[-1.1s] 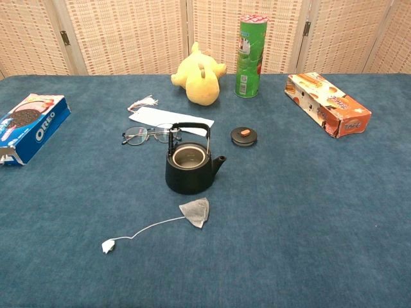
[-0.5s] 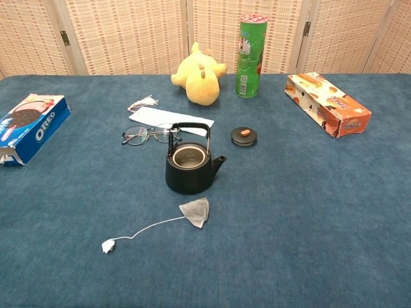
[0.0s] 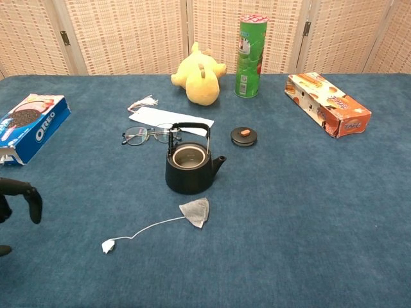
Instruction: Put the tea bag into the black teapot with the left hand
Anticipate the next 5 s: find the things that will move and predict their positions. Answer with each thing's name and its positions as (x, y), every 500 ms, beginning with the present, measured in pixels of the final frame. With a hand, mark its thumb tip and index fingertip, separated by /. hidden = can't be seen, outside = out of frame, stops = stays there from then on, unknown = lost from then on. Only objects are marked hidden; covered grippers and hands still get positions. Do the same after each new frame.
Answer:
tea bag with string and tag: (195, 212) (195, 212) (195, 212) (195, 212) (195, 212) (194, 212) (173, 204) (103, 171) (205, 167) (189, 141) (192, 148)
left robot hand: (10, 249)/(37, 222) (69, 259)/(97, 234) (95, 259)/(122, 238) (101, 256)/(120, 244) (105, 252)/(114, 246) (103, 238)/(106, 236) (105, 191)/(108, 189) (147, 108)/(150, 106) (182, 74)/(186, 72) (192, 58)/(195, 55) (169, 93)/(172, 90)

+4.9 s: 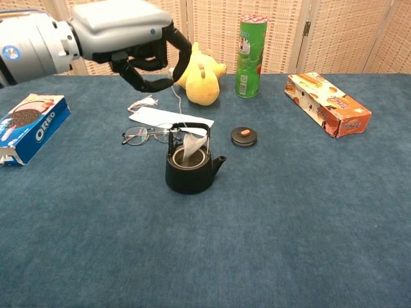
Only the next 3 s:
tea bag with string and tag: (192, 146) (189, 160) (190, 163) stops
left robot hand: (172, 82)/(175, 80) (157, 135)/(161, 133) (127, 196)/(129, 194) (119, 227)/(123, 225) (109, 209)/(153, 143) (0, 146)/(29, 83) outside

